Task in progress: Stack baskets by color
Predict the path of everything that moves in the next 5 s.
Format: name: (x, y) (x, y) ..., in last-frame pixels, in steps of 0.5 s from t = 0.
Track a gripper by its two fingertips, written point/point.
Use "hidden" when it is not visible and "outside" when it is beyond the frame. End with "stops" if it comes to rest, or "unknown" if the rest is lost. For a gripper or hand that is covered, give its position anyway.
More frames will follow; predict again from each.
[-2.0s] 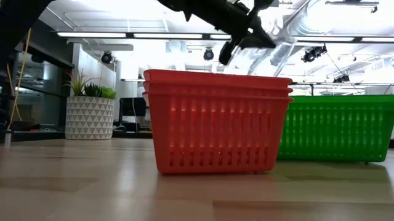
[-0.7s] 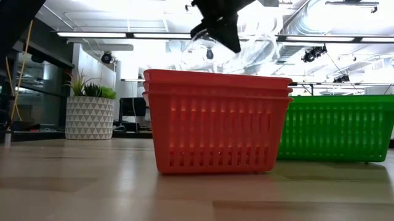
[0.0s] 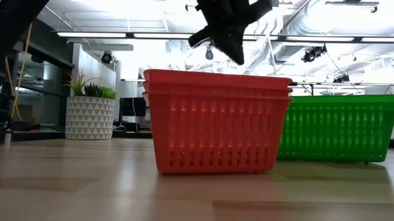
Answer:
clear plastic basket: (227, 66) (218, 83) (214, 88) hidden hidden hidden hidden hidden hidden hidden hidden
robot's left gripper: (242, 63)/(242, 63) (231, 79)/(231, 79) (229, 85)/(229, 85) (227, 86)/(234, 84) (219, 54)/(228, 44) outside outside outside outside (92, 22)/(92, 22) (98, 46)/(98, 46)
robot's right gripper: outside outside outside outside outside outside outside outside outside outside outside/(288, 8)

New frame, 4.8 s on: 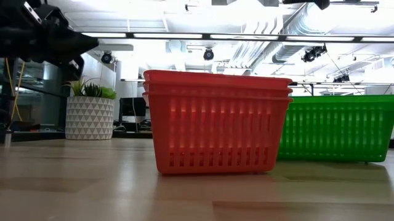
robot's right gripper: outside/(282, 1) outside/(299, 8) outside/(321, 1) (310, 33)/(310, 33) (310, 61)/(310, 61) (310, 68)/(310, 68) (310, 68)/(310, 68) (310, 38)/(310, 38) (308, 47)/(308, 47) stops

